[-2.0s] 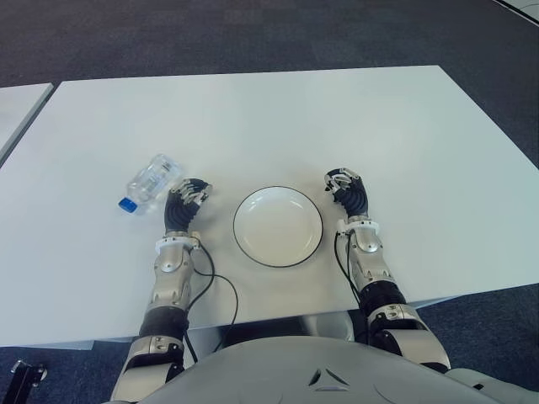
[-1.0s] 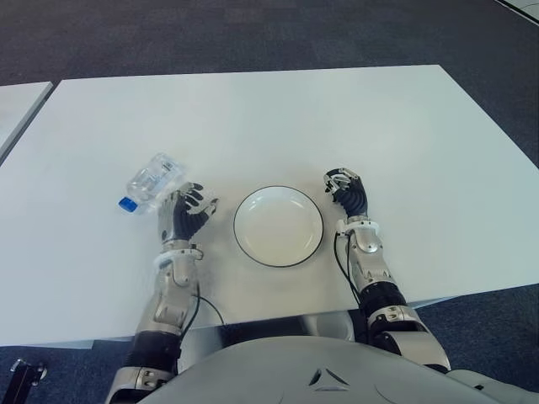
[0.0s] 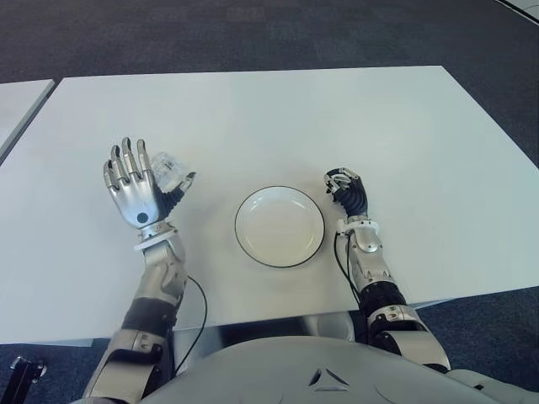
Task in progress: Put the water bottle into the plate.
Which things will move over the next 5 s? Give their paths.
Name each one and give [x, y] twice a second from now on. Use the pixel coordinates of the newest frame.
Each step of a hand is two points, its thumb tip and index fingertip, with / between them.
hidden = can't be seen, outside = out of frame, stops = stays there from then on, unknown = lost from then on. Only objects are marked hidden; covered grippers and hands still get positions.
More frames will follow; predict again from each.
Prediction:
clear water bottle with blue cap: [152, 182] [152, 182] [152, 182] [150, 180] [149, 179] [147, 178] [147, 177] [147, 176] [147, 174] [151, 171] [169, 159]
left robot hand: [195, 173]/[141, 140] [182, 157]/[129, 128] [180, 157]/[134, 130] [184, 171]/[146, 146] [182, 174]/[148, 149] [179, 176]/[148, 153] [175, 180]/[147, 157] [175, 178]/[146, 157] [175, 177]/[146, 157] [178, 174]/[150, 155] [195, 166]/[169, 142]

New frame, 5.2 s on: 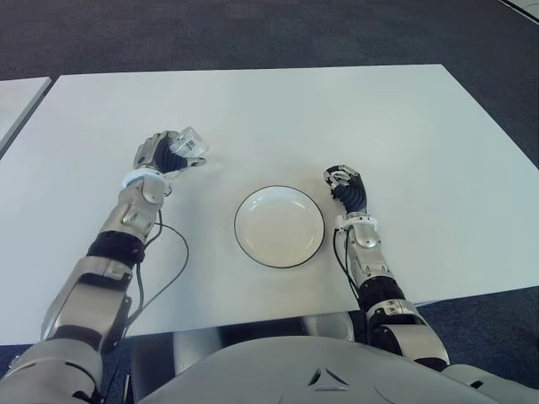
clear water bottle with blue cap: [179, 151] [197, 142] [227, 147] [258, 170] [276, 201] [279, 213] [280, 219] [280, 219] [280, 218] [279, 214] [279, 210]
left robot hand: [205, 161]/[179, 134] [223, 157]/[197, 121] [251, 167]/[231, 125] [277, 194]/[268, 148] [289, 227]/[289, 181] [291, 237]/[294, 195] [291, 242]/[296, 201] [292, 242]/[299, 200] [295, 239]/[308, 191] [296, 236]/[308, 186] [294, 228]/[304, 177]

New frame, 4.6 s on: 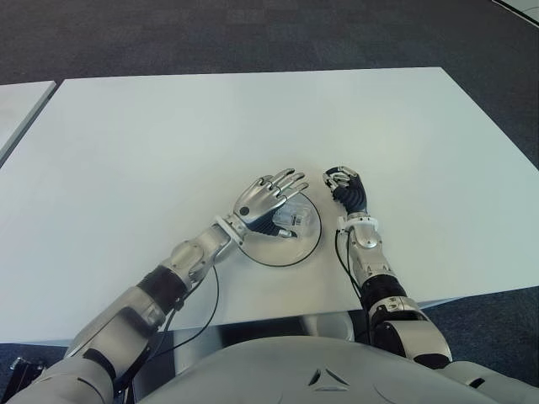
left robot hand: [296, 235]/[307, 184] [293, 226]/[303, 175] [295, 225]/[297, 172] [295, 219]/[283, 161] [281, 191]/[245, 134] [229, 169]/[185, 132] [209, 172]/[178, 146] [206, 175]/[185, 161] [206, 177]/[191, 175] [205, 179]/[198, 189] [209, 179]/[202, 189]

